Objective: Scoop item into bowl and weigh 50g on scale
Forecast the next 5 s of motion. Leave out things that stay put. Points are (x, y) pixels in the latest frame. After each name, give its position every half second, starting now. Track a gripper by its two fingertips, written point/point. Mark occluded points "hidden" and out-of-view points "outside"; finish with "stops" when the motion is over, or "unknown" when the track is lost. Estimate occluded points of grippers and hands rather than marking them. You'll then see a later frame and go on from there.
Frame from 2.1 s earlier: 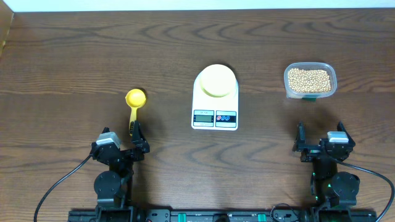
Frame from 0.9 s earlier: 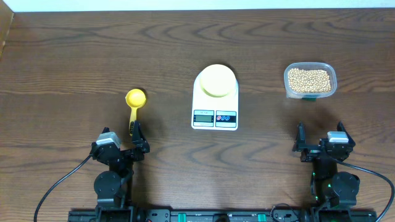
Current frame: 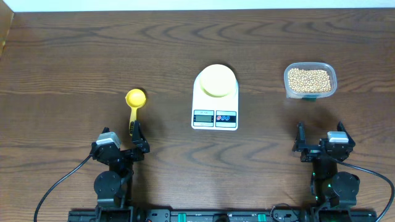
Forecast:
robot's left gripper: (108, 128)/(136, 122) (108, 128)/(136, 122) (109, 131)/(137, 125) (104, 125)/(133, 118) (101, 113)/(132, 107) (96, 100)/(129, 95) (86, 89)/(118, 84) (92, 88)/(123, 85) (92, 91)/(123, 88) (90, 91)/(120, 87) (88, 94)/(117, 89)

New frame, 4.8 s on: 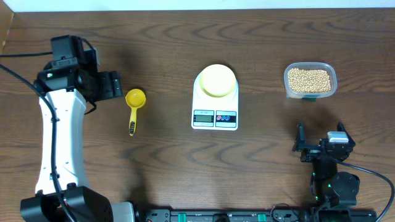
robot's left gripper: (86, 92)/(116, 87) (89, 93)/(118, 88) (94, 94)/(121, 90) (96, 92)/(123, 89) (99, 93)/(126, 89) (100, 93)/(126, 90) (103, 96)/(128, 93) (108, 99)/(133, 97) (111, 103)/(135, 101) stops

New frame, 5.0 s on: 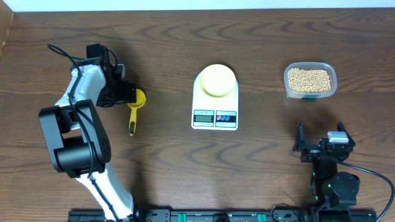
yellow measuring scoop: (135, 108) (135, 108) (133, 108) (132, 108) (130, 106) (122, 91) (118, 85) (121, 91) stops
robot's left gripper: (112, 101)/(134, 99) (118, 100)/(128, 100) (121, 100)/(125, 100) (123, 100)/(124, 100) (121, 96)/(122, 96) (104, 76)/(105, 76) (101, 89)/(102, 88) (105, 100)/(106, 99) stops
robot's right gripper: (300, 123)/(336, 123) (300, 123)/(336, 123) (300, 123)/(336, 123) (300, 123)/(336, 123) (300, 123)/(336, 123) (300, 123)/(336, 123) (300, 123)/(336, 123) (304, 122)/(341, 124) (304, 118)/(342, 119) (304, 115)/(343, 112) (294, 94)/(331, 86)

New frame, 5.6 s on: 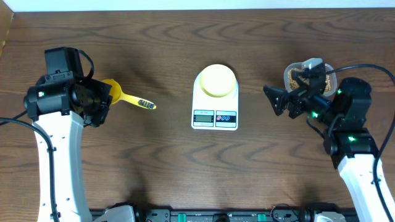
yellow measuring scoop: (123, 94) (122, 93) (128, 91) (152, 86) (166, 83) (178, 83) (180, 84) (184, 85) (189, 87) (193, 88) (194, 88)
robot's left gripper: (106, 103)/(107, 102) (106, 103)/(106, 102) (114, 102)/(114, 101) (139, 98)/(139, 96) (155, 94)/(155, 93) (164, 94)/(164, 93) (167, 95)/(167, 94) (172, 97)/(172, 95) (177, 99)/(177, 97) (181, 100)/(181, 99) (181, 101)/(181, 98)
robot's right gripper: (264, 88)/(289, 75) (265, 78)/(284, 79) (235, 78)/(248, 83) (208, 86)/(220, 90) (202, 85)/(211, 89) (201, 86)/(207, 88) (200, 91)/(205, 92) (201, 89)/(204, 89) stops

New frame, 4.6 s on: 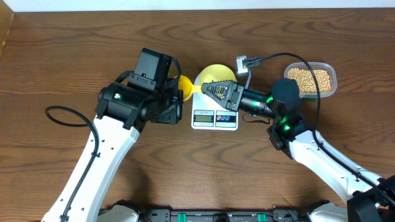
yellow measuring scoop: (194, 88) (194, 88) (214, 84) (233, 80) (248, 84) (277, 81) (292, 79) (293, 79) stops
robot's left gripper: (181, 100)/(181, 99) (181, 106)/(182, 92) (172, 111)/(176, 82) (149, 109)/(162, 82) (131, 108)/(151, 86) (126, 106)/(148, 85) (139, 96)/(151, 94) (160, 97)/(161, 97) (162, 96)/(163, 97) (170, 108)/(172, 109) (171, 112)/(172, 113)
robot's right gripper: (203, 87)/(204, 87) (204, 87)/(204, 87) (212, 91)/(212, 91) (242, 79)/(242, 79) (256, 83)/(256, 83) (286, 80)/(286, 80) (295, 79)/(295, 79) stops

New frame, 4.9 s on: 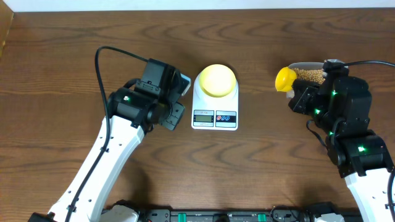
robot's left gripper: (171, 109)/(172, 110) (183, 119)/(184, 119) (193, 121)/(194, 122) (205, 116)/(206, 117) (208, 115)/(209, 116) (210, 114)/(211, 115) (214, 116)/(215, 117) (216, 119)/(217, 119) (218, 118)/(219, 119) (219, 117)/(220, 118) (220, 115)/(221, 116)

